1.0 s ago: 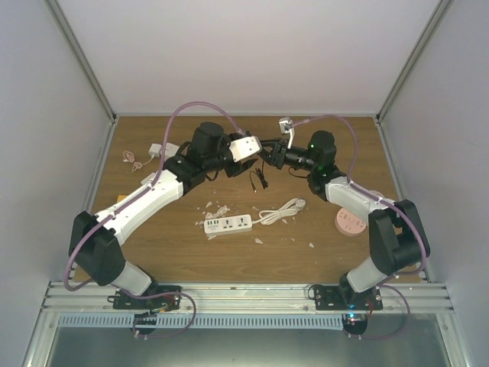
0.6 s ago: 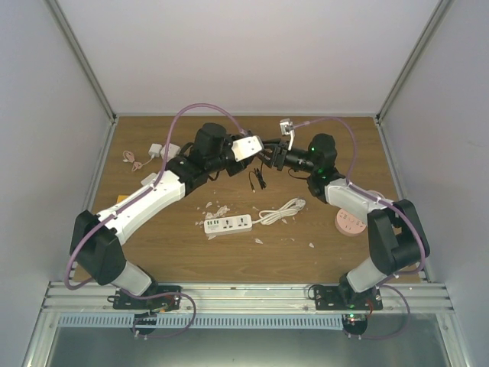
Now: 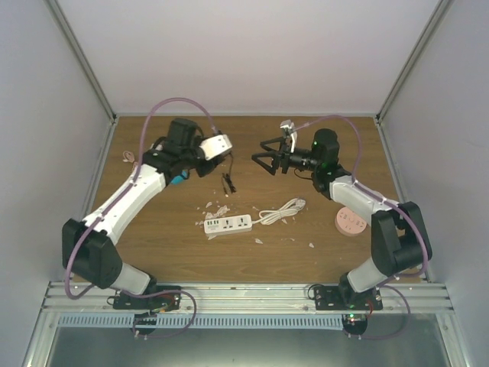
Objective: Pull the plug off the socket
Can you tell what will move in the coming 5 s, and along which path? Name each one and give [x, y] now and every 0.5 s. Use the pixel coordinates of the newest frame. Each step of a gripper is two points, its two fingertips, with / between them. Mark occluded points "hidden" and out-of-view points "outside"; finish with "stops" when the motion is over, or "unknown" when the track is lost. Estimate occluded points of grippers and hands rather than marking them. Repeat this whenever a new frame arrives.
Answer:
black power adapter with cable: [225, 154] [198, 173] [177, 196] [177, 202] [181, 202] [185, 203] stops
white power strip: [228, 224] [228, 224] [228, 224] [228, 224] [228, 224] [228, 224] [228, 225] [247, 211] [286, 192] [309, 185] [312, 183]
robot's left gripper: [218, 149]/[223, 159] [158, 169]/[163, 179] [162, 193]/[164, 203] [175, 199]/[178, 207] [179, 199]/[184, 209] [179, 192]/[187, 212] [182, 182]/[193, 202] [183, 178]/[195, 198] [184, 178]/[195, 197] [183, 175]/[195, 195] [184, 168]/[196, 188]
robot's right gripper: [253, 157]/[261, 145] [254, 170]/[260, 152] [254, 178]/[258, 158] [256, 189]/[260, 169] [254, 213]/[254, 192] [269, 216]/[266, 197] [275, 222]/[273, 211] [292, 205]/[291, 199] [329, 187]/[328, 182] [353, 182]/[353, 177] [356, 181]/[356, 158]

